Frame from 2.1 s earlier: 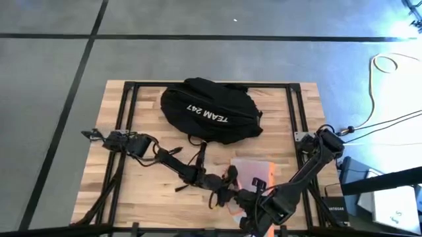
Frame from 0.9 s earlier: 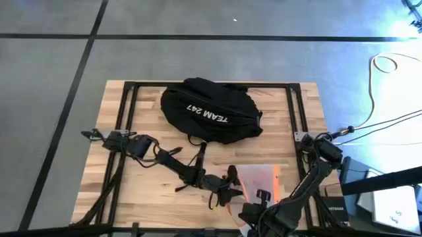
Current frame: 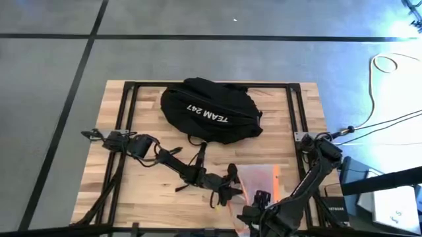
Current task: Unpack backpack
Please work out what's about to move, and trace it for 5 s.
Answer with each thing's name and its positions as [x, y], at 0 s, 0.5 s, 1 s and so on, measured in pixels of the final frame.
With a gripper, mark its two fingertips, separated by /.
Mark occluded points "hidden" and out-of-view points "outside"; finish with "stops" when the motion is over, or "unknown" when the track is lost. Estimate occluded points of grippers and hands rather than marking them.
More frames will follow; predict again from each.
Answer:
translucent pouch with orange zipper: [255, 201] [253, 201] [251, 201] [250, 201] [248, 199] [247, 199] [246, 198] [245, 196] [250, 190] stops
pink tape roll: [251, 178] [251, 177] [250, 177] [250, 176] [249, 176] [249, 175] [247, 173] [245, 171] stops
dark gray round object: hidden [255, 186] [255, 185] [254, 185] [252, 184] [252, 184] [251, 182] [249, 180] [250, 176] stops
left gripper: [240, 182]/[243, 192] [237, 183]/[235, 191] [236, 183]/[235, 189] [236, 183]/[235, 188] [236, 182]/[235, 187] [235, 182]/[234, 187] [235, 183]/[233, 188] [234, 184]/[233, 188] [235, 181]/[234, 187] [235, 178]/[235, 185] [239, 176]/[238, 181]
right gripper: [237, 216]/[239, 218] [253, 202]/[255, 206] [254, 198]/[256, 201] [255, 193]/[257, 197] [251, 195]/[254, 202] [249, 199]/[251, 211] [248, 200]/[251, 214] [247, 201]/[250, 217] [257, 198]/[256, 211] [257, 184]/[254, 196] [256, 183]/[254, 191]

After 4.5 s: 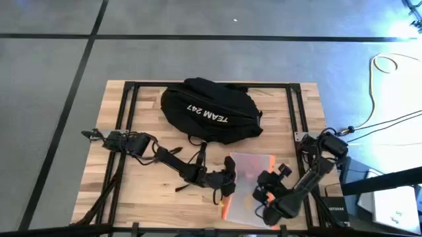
translucent pouch with orange zipper: [251, 190] [251, 190] [252, 190] [252, 190] [250, 190] [249, 189] [245, 189] [241, 187] stops
pink tape roll: [245, 168] [245, 168] [245, 169] [245, 169] [244, 168] [243, 168] [237, 168] stops
small yellow round object: [250, 201] [250, 203] [250, 205] [249, 208] [248, 209] [246, 209] [244, 209] stops
white square case: [248, 192] [249, 193] [249, 194] [248, 195] [247, 195] [245, 195] [242, 195] [239, 195] [239, 195] stops
dark gray round object: [250, 176] [251, 176] [252, 176] [252, 176] [251, 176] [250, 176] [246, 174] [242, 172] [243, 172] [246, 172] [247, 170]
left gripper: [235, 178]/[235, 185] [239, 176]/[238, 181] [240, 175]/[239, 179] [235, 178]/[234, 183] [236, 177]/[233, 183] [235, 178]/[232, 184] [227, 179]/[224, 185] [220, 181]/[218, 187] [224, 179]/[221, 186] [232, 173]/[229, 181] [234, 168]/[231, 179]

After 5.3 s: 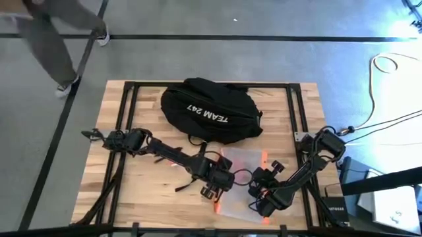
pink tape roll: [232, 168] [230, 169] [228, 170] [227, 172] [222, 176] stops
left gripper: [232, 170]/[228, 182] [230, 170]/[226, 183] [227, 170]/[224, 185] [224, 170]/[224, 186] [218, 172]/[220, 187] [222, 171]/[222, 187] [226, 170]/[225, 186] [228, 170]/[226, 185] [228, 170]/[226, 184] [226, 172]/[224, 181] [224, 173]/[221, 180]
right gripper: [251, 185]/[249, 191] [239, 184]/[238, 190] [238, 187]/[236, 193] [243, 183]/[241, 188] stops

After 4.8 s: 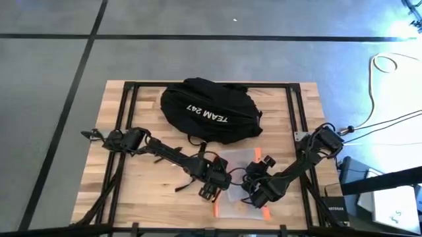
pink tape roll: [223, 176] [219, 178] [209, 182] [195, 186] [184, 176] [167, 148] [158, 135] stops
left gripper: [226, 172]/[223, 180] [221, 175]/[218, 181] [212, 178]/[209, 185] [197, 182]/[194, 188] [185, 174]/[181, 180] [167, 145]/[165, 152] [159, 132]/[159, 139] [160, 129]/[161, 141] [177, 147]/[176, 161] [199, 171]/[196, 185] [207, 183]/[205, 197]
right gripper: [244, 182]/[243, 187] [244, 182]/[242, 187] [243, 182]/[242, 187] [243, 182]/[242, 187] [243, 182]/[242, 187] [243, 182]/[242, 187] [243, 182]/[242, 187] [243, 182]/[242, 187] [243, 182]/[242, 187] [238, 186]/[238, 191] [238, 199]/[240, 203]

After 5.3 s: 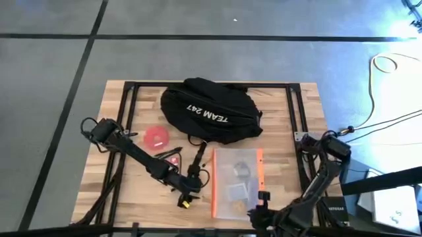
small yellow round object: [239, 207] [239, 207] [234, 206] [230, 204] [225, 203] [221, 203] [218, 202] [212, 201] [209, 201] [206, 201] [203, 202]
right gripper: [248, 211]/[249, 215] [245, 210]/[248, 217] [241, 207]/[243, 212] [236, 204]/[238, 207] [233, 203]/[234, 205] [230, 205]/[231, 206] [227, 203]/[228, 204] stops

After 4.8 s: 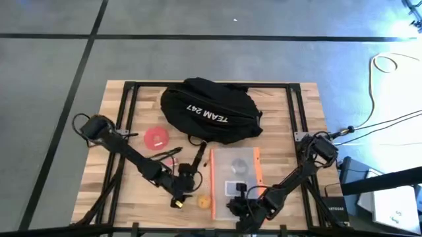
small yellow round object: [204, 201] [203, 202] [202, 203] [202, 203] [201, 206] [201, 207] [201, 206] [195, 191] [168, 151] [157, 139] [153, 134]
left gripper: [195, 183]/[193, 196] [202, 194]/[198, 207] [206, 197]/[200, 212] [207, 194]/[200, 213] [208, 197]/[200, 215] [207, 199]/[199, 215] [206, 199]/[200, 215] [198, 184]/[193, 199] [166, 145]/[171, 159] [153, 134]/[163, 144] [148, 130]/[160, 139]

